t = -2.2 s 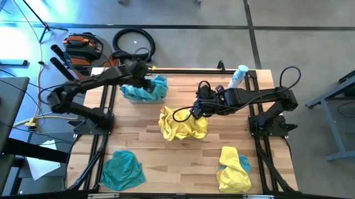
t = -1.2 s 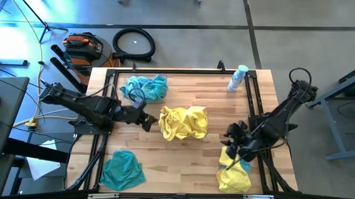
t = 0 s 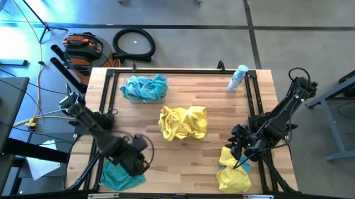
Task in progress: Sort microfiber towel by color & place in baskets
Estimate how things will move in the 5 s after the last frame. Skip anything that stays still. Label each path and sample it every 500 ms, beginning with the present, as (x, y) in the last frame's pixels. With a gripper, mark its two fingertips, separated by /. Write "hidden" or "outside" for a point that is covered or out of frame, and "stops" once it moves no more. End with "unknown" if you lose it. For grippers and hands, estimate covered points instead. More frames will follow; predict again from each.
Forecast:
teal microfiber towel: (123, 171) (123, 171) (123, 171) (135, 147) (143, 109) (138, 90) (136, 79) (140, 87) stops
robot's left gripper: (142, 154)/(144, 156) (124, 161)/(129, 163) (124, 169)/(127, 170) (141, 148)/(141, 148) (145, 99)/(145, 99) (131, 71)/(131, 71) (131, 54)/(131, 54) (138, 84)/(138, 84) (140, 92)/(141, 93) (141, 90)/(144, 92) (142, 76)/(145, 78)
robot's right gripper: (226, 146)/(228, 141) (224, 144)/(227, 139) (224, 144)/(227, 139) (225, 142)/(227, 137) (223, 139)/(226, 135) (220, 132)/(224, 129) (217, 124)/(222, 122) (217, 124)/(221, 122) (216, 122)/(221, 120) stops

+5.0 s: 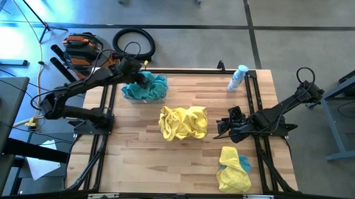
robot's left gripper: (142, 76)/(145, 78) (143, 89)/(146, 91) (143, 88)/(146, 90) (133, 82)/(137, 83) (140, 75)/(144, 76) (144, 88)/(147, 89) (142, 83)/(145, 83) (142, 91)/(145, 93) (148, 112)/(151, 114) (150, 125)/(153, 126) (150, 128)/(153, 129)
robot's right gripper: (217, 121)/(221, 120) (217, 121)/(221, 120) (217, 121)/(221, 120) (217, 121)/(221, 120) (217, 121)/(221, 119) (217, 121)/(221, 120) (217, 121)/(221, 119) (220, 132)/(224, 130) (230, 148)/(233, 147) (229, 151)/(236, 148) (229, 152)/(230, 152)

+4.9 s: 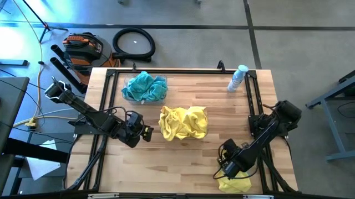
yellow microfiber towel: (233, 172) (229, 169) (225, 165) (221, 162) (218, 158) (211, 153) (213, 156) (218, 162) (219, 162) (220, 162) (203, 150)
light blue microfiber towel: hidden hidden hidden (216, 152) (211, 147) (207, 142) (211, 143) (221, 144) stops
robot's left gripper: (151, 127)/(153, 129) (146, 123)/(149, 126) (143, 115)/(145, 118) stops
robot's right gripper: (228, 154)/(231, 152) (231, 146)/(231, 146) (228, 148)/(229, 148) (222, 153)/(222, 153) (224, 148)/(224, 148) (217, 142)/(218, 142) (219, 146)/(221, 146) (226, 148)/(228, 147) (225, 163)/(229, 162) (222, 170)/(224, 169) (213, 159)/(213, 159)

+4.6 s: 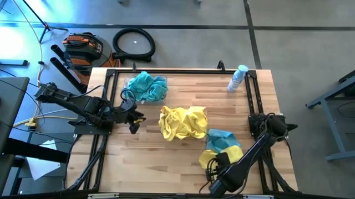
yellow microfiber towel: (220, 161) (197, 145) (188, 117) (186, 119) (186, 121) (186, 121) (186, 122) (185, 123) (185, 123) (186, 123) (185, 120)
robot's right gripper: (223, 169)/(223, 169) (204, 148)/(204, 148) (190, 112)/(190, 112) (182, 120)/(182, 120) (182, 124)/(182, 124) (178, 125)/(180, 125) (180, 119)/(184, 119) (188, 112)/(191, 110) (187, 118)/(191, 116) (183, 128)/(187, 127) (183, 127)/(187, 126)

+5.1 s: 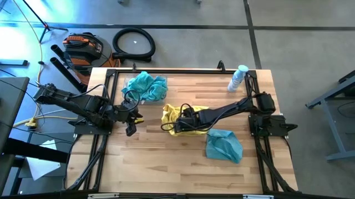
light blue microfiber towel: (224, 145) (224, 145) (224, 145) (224, 145) (222, 141) (213, 123) (203, 108) (185, 101) (167, 94) (157, 87) (150, 85)
robot's left gripper: (143, 117)/(144, 121) (143, 117)/(144, 121) (143, 117)/(144, 121) (144, 117)/(146, 120) (146, 117)/(148, 120) (154, 114)/(155, 118) (159, 102)/(160, 108) (160, 90)/(162, 101) (160, 87)/(162, 91) (156, 78)/(156, 78) (143, 72)/(143, 72)
robot's right gripper: (183, 127)/(187, 126) (183, 123)/(187, 123) (199, 128)/(203, 127) (221, 148)/(225, 146) (223, 154)/(225, 153) (228, 137)/(228, 137) (206, 110)/(206, 110) (172, 98)/(172, 98) (167, 93)/(167, 93) (170, 89)/(172, 87) (199, 95)/(203, 92)

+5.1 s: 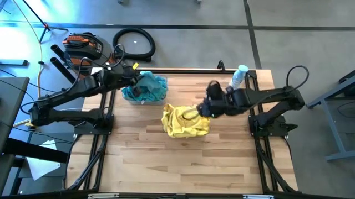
robot's left gripper: (143, 75)/(143, 75) (144, 86)/(144, 86) (145, 92)/(148, 94) (143, 85)/(146, 88) (140, 79)/(143, 81) (148, 84)/(149, 88) (144, 101)/(144, 106) (132, 103)/(131, 109) (141, 111)/(141, 116) stops
robot's right gripper: (204, 98)/(208, 95) (210, 107)/(215, 105) (210, 107)/(215, 105) (210, 109)/(215, 107) (211, 109)/(215, 107) (214, 115)/(218, 112) (213, 116)/(217, 113) (211, 118)/(215, 116) (210, 119)/(214, 116) (210, 119)/(212, 117) (213, 117)/(213, 117)

